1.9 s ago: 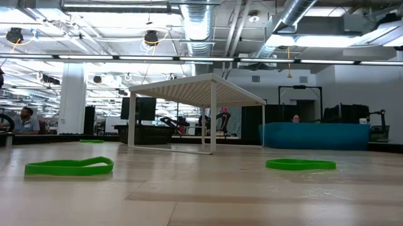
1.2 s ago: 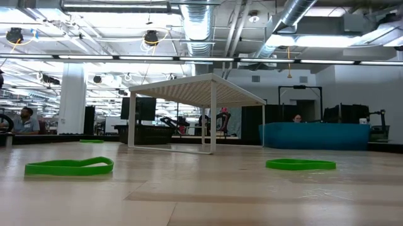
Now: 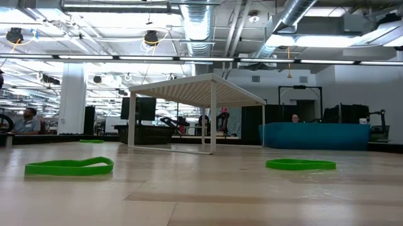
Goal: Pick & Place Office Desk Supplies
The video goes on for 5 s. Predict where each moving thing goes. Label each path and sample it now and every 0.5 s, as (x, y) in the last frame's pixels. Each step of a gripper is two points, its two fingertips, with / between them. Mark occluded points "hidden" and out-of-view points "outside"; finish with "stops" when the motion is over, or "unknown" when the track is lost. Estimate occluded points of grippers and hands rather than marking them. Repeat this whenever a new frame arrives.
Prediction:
robot's left gripper: outside outside outside (164, 47)/(172, 38) (188, 69)/(190, 61) (199, 86)/(200, 81) (203, 92)/(204, 91) (209, 78)/(209, 78) (214, 18)/(214, 18) outside outside
robot's right gripper: outside outside outside (401, 41)/outside (377, 43)/(382, 45) (379, 43)/(384, 44) (381, 42)/(386, 44) (377, 42)/(382, 43) outside/(314, 5) outside outside

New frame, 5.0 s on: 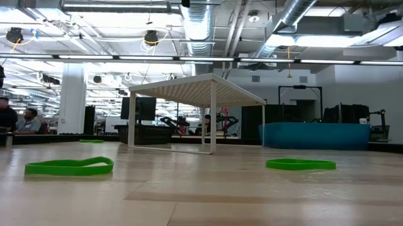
green rubber wristband: hidden hidden hidden hidden (288, 18) (357, 26) hidden hidden hidden hidden hidden
robot's left gripper: outside outside outside outside outside outside outside outside outside (176, 25)/(179, 13) (218, 40)/(224, 28)
robot's right gripper: outside outside outside outside outside (370, 28)/(370, 28) outside outside outside outside outside

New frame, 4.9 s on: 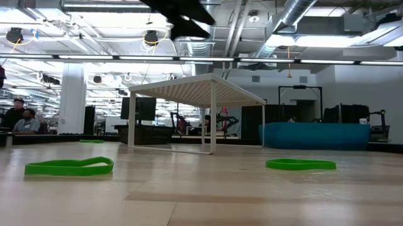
robot's left gripper: (209, 36)/(214, 24) (229, 68)/(238, 61) (224, 88)/(233, 87) (227, 96)/(235, 95) (230, 97)/(231, 97) (237, 69)/(238, 68) outside outside outside stops
robot's right gripper: outside outside outside outside outside outside outside/(326, 3) outside outside outside outside

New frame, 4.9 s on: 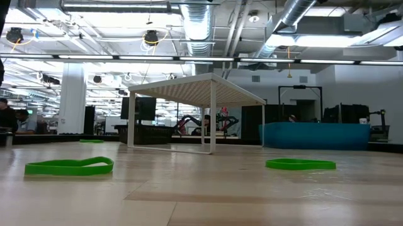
robot's right gripper: outside outside outside (349, 17)/(349, 18) outside outside outside outside outside outside outside

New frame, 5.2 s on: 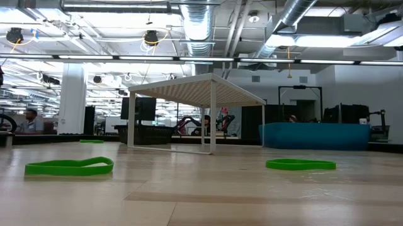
green rubber wristband: hidden hidden hidden hidden hidden hidden hidden (375, 19) (245, 11) hidden hidden
robot's right gripper: outside outside outside outside outside outside outside (389, 22)/(389, 22) (203, 28)/(203, 28) outside outside

